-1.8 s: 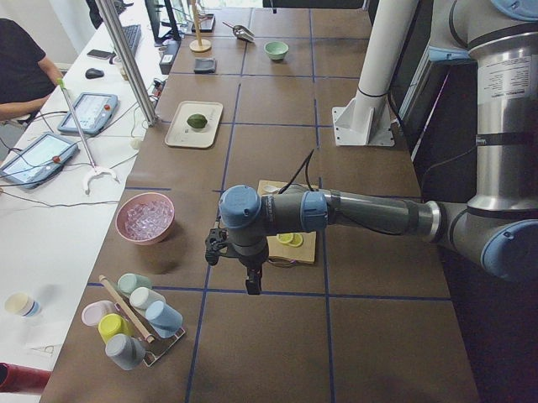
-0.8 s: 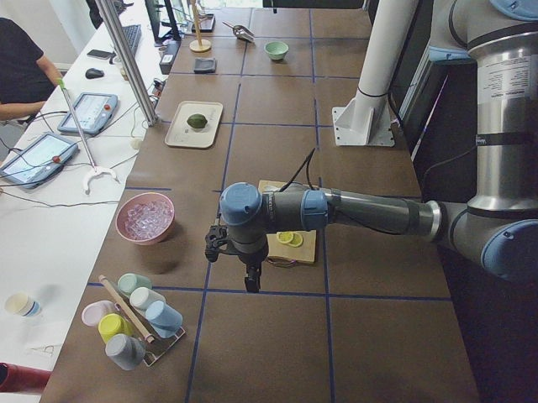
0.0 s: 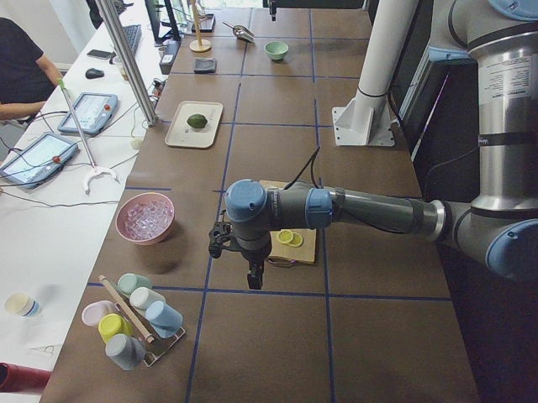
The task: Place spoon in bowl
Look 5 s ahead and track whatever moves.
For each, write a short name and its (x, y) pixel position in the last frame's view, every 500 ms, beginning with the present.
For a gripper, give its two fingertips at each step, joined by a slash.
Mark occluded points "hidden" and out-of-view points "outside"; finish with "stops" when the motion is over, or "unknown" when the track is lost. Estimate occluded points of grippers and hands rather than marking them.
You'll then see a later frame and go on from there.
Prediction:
green bowl: (277, 50) (277, 50) (277, 50) (277, 50) (277, 50) (274, 66) (269, 86) (267, 105) (267, 116) stops
left gripper: (255, 289)/(256, 284) (252, 284)/(254, 279) (249, 279)/(251, 274) (247, 276)/(250, 271) (246, 273)/(249, 268) (246, 271)/(249, 266) (246, 270)/(249, 265) (247, 267)/(250, 262) (248, 261)/(251, 256) (250, 251)/(252, 246) (260, 220)/(263, 215)
right gripper: (273, 21)/(274, 19) (273, 30)/(274, 28) (273, 40)/(274, 37) (274, 44)/(275, 41) (275, 47)/(276, 44) (274, 63)/(275, 60) (271, 83)/(272, 80) (270, 101)/(271, 98) (270, 111)/(271, 108) (270, 112)/(271, 109) (262, 89)/(267, 85)

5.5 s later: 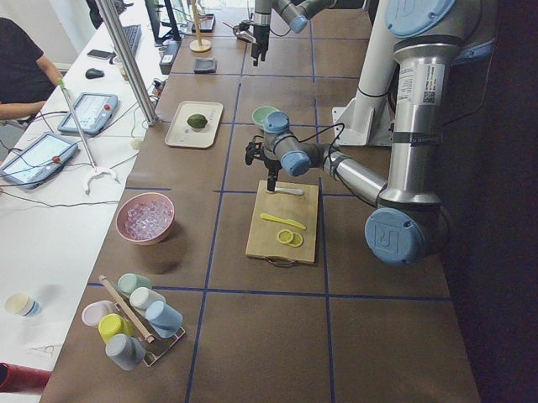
white spoon: (283, 191) (283, 191) (283, 191) (283, 189) (282, 183) (280, 176) (277, 136) (274, 121) (272, 113) (272, 116) (273, 118)
left gripper: (271, 191)/(272, 186) (275, 193)/(276, 189) (278, 195)/(280, 191) (282, 196)/(282, 192) (281, 187)/(282, 184) (281, 179)/(282, 176) (277, 139)/(279, 136) (274, 123)/(276, 120) (270, 116)/(272, 113) (261, 127)/(260, 123) (251, 138)/(248, 133)
right gripper: (255, 66)/(263, 61) (255, 65)/(263, 60) (256, 64)/(264, 59) (256, 63)/(264, 58) (256, 63)/(264, 57) (256, 62)/(264, 57) (256, 57)/(263, 52) (257, 56)/(262, 51) (257, 55)/(262, 50) (258, 49)/(262, 45) (259, 44)/(262, 40)

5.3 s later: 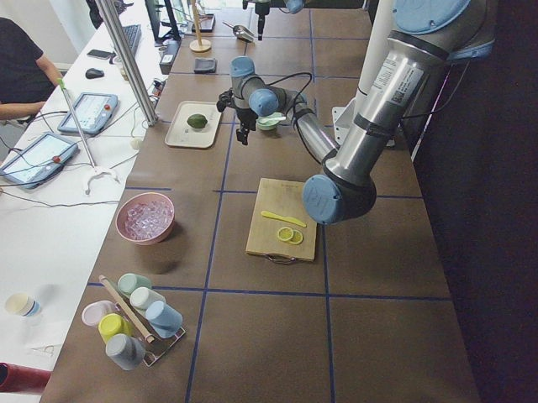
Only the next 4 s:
left gripper: (245, 145)/(240, 140) (226, 204)/(216, 198) (221, 250)/(220, 245) (221, 288)/(227, 283) (228, 293)/(235, 289) (236, 299)/(242, 294) (242, 299)/(248, 295) (247, 299)/(252, 295) (247, 298)/(252, 294)
right gripper: (260, 40)/(261, 37) (265, 19)/(267, 17) (270, 13)/(272, 11) stops

